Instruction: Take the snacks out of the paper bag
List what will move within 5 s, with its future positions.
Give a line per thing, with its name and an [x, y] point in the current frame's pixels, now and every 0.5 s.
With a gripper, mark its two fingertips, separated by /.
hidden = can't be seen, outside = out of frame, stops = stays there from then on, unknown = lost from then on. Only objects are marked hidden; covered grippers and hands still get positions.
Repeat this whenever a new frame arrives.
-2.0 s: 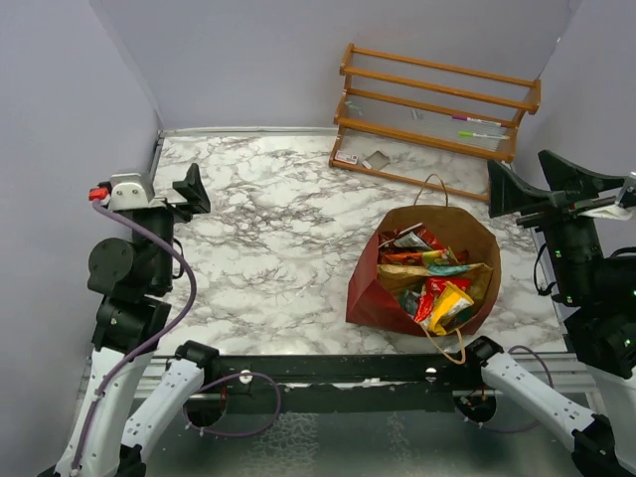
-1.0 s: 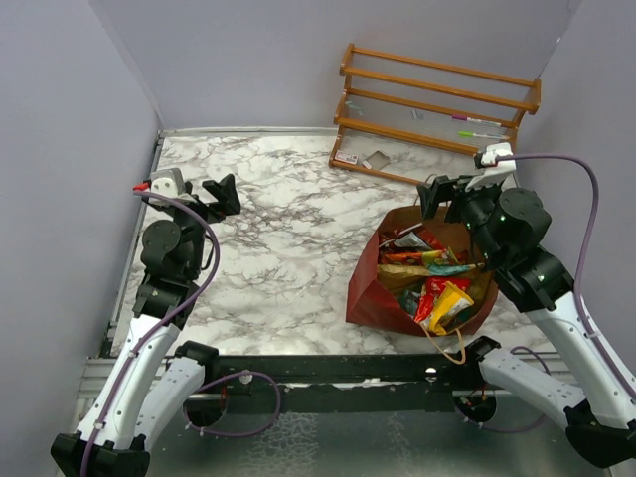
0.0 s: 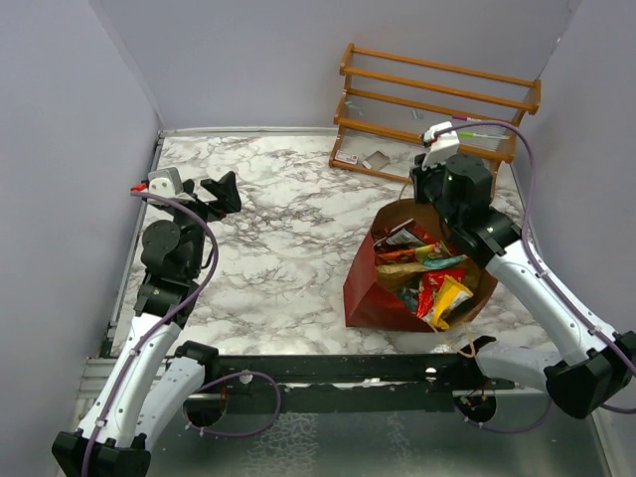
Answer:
red paper bag: [419, 266] [408, 252] stops
red Doritos bag: [404, 237] [391, 221] [390, 219] [390, 219] [390, 219] [390, 220] [390, 220] [395, 217] [395, 200] [363, 165] [285, 167]
orange Fox's candy bag: [412, 255] [400, 236] stops
large tan snack pouch: [422, 270] [412, 249] stops
small red snack packet: [437, 290] [430, 265] stops
yellow snack packet: [448, 301] [443, 274] stops
robot's left gripper: [193, 178]/[232, 171] [199, 178]/[237, 172] [236, 164]/[272, 169] [343, 154]/[369, 172] [386, 176]/[410, 199] [379, 195]/[401, 219] [385, 209]/[393, 218] [390, 206]/[390, 207] [392, 170]/[392, 170] [347, 138]/[347, 138] [262, 144]/[262, 144]
robot's right gripper: [412, 171]/[412, 171] [394, 154]/[395, 153] [400, 156]/[432, 144] [431, 198]/[470, 188] [478, 207]/[520, 203] [478, 208]/[520, 205] [476, 208]/[518, 205] [475, 208]/[517, 205] [472, 208]/[514, 205] [466, 207]/[507, 204] [460, 204]/[500, 201]

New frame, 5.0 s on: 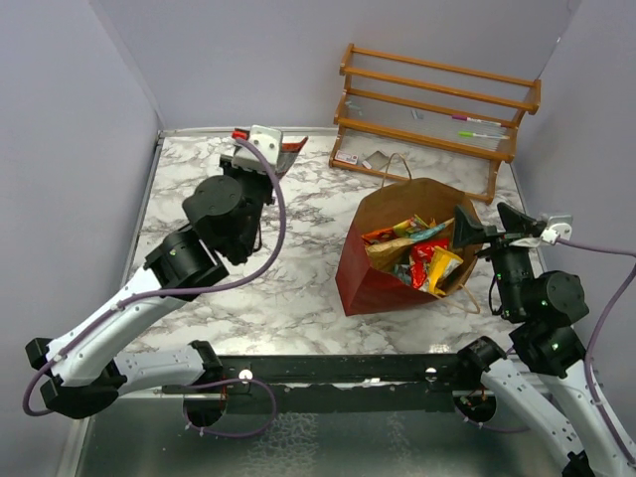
red Doritos bag: [278, 167] [276, 183] [292, 154] [290, 175] [292, 188] [293, 195] [288, 199] stops
robot's left gripper: [260, 151]/[260, 151] [258, 155]/[258, 155] [278, 126]/[278, 126] [268, 172]/[268, 172] [268, 194]/[268, 194] [264, 209]/[266, 200] [263, 223]/[264, 222] [247, 224]/[258, 207] [257, 178]/[282, 170] [391, 180]/[420, 200] [401, 205]/[420, 225]

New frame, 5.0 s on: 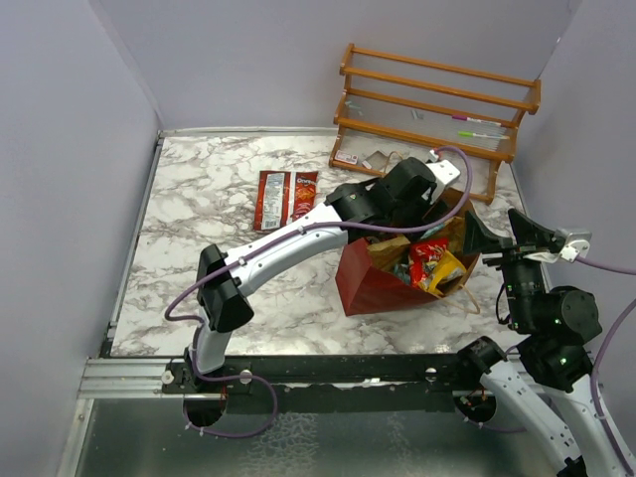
orange Fox's candy bag: [395, 230] [395, 230] [395, 230] [397, 225] [402, 214] [397, 158] [303, 130] [246, 161] [241, 183] [240, 208] [227, 212]
robot's left gripper: [403, 206]/[423, 225] [392, 203]/[406, 227] [396, 207]/[404, 225] [405, 218]/[405, 219] [406, 198]/[406, 198] [387, 145]/[387, 145] [289, 108]/[289, 108] [236, 142]/[236, 142] [239, 163]/[239, 163] [240, 188]/[240, 188] [222, 191]/[222, 191]

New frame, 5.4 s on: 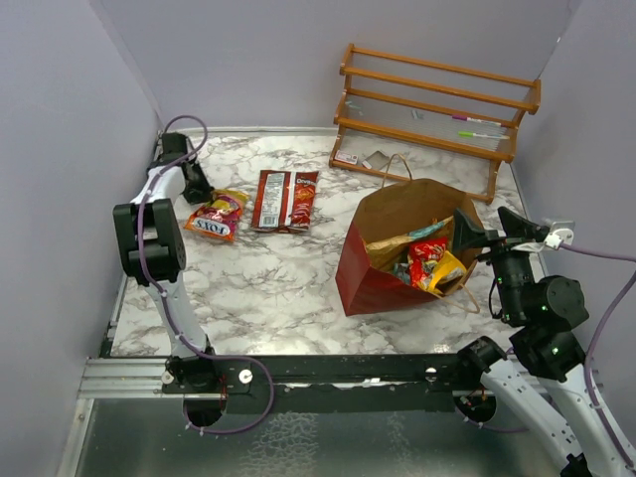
large tan snack pouch: [412, 244] [412, 244] [412, 244] [412, 244] [412, 244] [412, 244] [414, 242] [414, 228] [417, 180] [303, 150] [226, 190]
robot's left gripper: [213, 198]/[213, 198] [203, 205]/[215, 197] [226, 166]/[249, 160] [369, 153]/[394, 171] [418, 201]/[439, 222] [418, 214]/[436, 234] [425, 229]/[428, 232] [430, 216]/[430, 216] [420, 155]/[420, 155] [293, 73]/[293, 73] [209, 150]/[209, 150]
robot's right gripper: [458, 207]/[500, 205] [458, 207]/[499, 205] [458, 207]/[500, 205] [459, 207]/[501, 205] [470, 209]/[512, 208] [471, 210]/[513, 209] [470, 210]/[513, 209] [474, 210]/[516, 210] [490, 214]/[531, 217] [484, 212]/[525, 215] [480, 211]/[521, 213]

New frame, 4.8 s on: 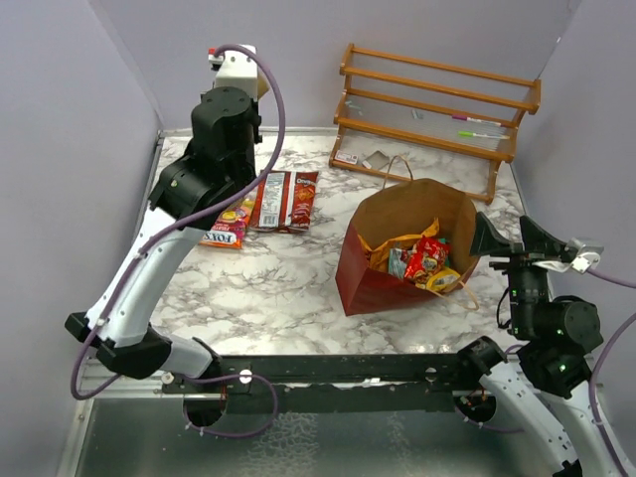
large tan snack pouch: [238, 134] [216, 223] [212, 214] [215, 282] [215, 297] [208, 299] stops
robot's left gripper: [234, 104]/[234, 104] [176, 189]/[176, 189] [178, 183]/[178, 183] [177, 261]/[177, 261] [170, 303]/[176, 270] [158, 265]/[176, 229] [285, 177]/[315, 174] [369, 169]/[391, 181] [395, 168]/[406, 173] [407, 163]/[408, 163] [405, 165]/[405, 166]
robot's right gripper: [481, 211]/[522, 214] [476, 211]/[517, 212] [473, 210]/[514, 212] [467, 211]/[509, 210] [464, 211]/[505, 210] [461, 211]/[502, 209] [461, 206]/[503, 202] [446, 224]/[481, 216] [462, 274]/[487, 280] [443, 293]/[453, 311] [464, 270]/[457, 288]

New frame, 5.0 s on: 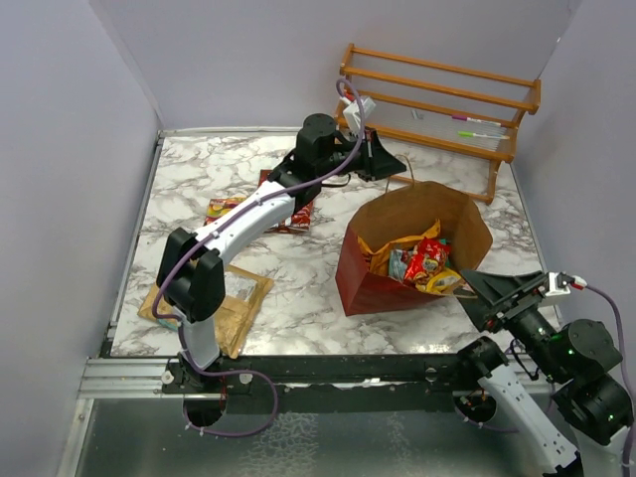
red paper bag: [408, 249] [409, 249] [407, 247] [407, 238] [406, 233] [377, 244] [363, 264] [363, 289] [369, 277] [378, 248] [379, 258]
small red snack packet: [427, 260] [426, 260] [422, 257] [425, 236] [423, 218] [376, 229] [351, 250] [345, 272] [354, 260] [373, 223] [373, 233]
yellow snack packet: [442, 281] [439, 280] [434, 275] hidden hidden [369, 220] [362, 232] [352, 251] [365, 242] hidden hidden
robot's left gripper: [405, 165]/[405, 166] [401, 168]/[401, 168] [385, 160]/[385, 160] [377, 160]/[377, 159] [361, 188]/[361, 188] [304, 227]/[325, 226] [247, 235]/[280, 237] [272, 218]/[305, 229] [289, 222]/[318, 237] [305, 223]/[331, 239] [333, 255]/[342, 256]
robot's right gripper: [464, 270]/[457, 287] [457, 244]/[449, 261] [447, 233]/[444, 245] [465, 202]/[465, 203] [456, 162]/[457, 162] [378, 185]/[378, 185] [371, 202]/[371, 202] [366, 212]/[366, 211] [394, 175]/[394, 174] [385, 172]/[386, 171] [378, 177]/[379, 177]

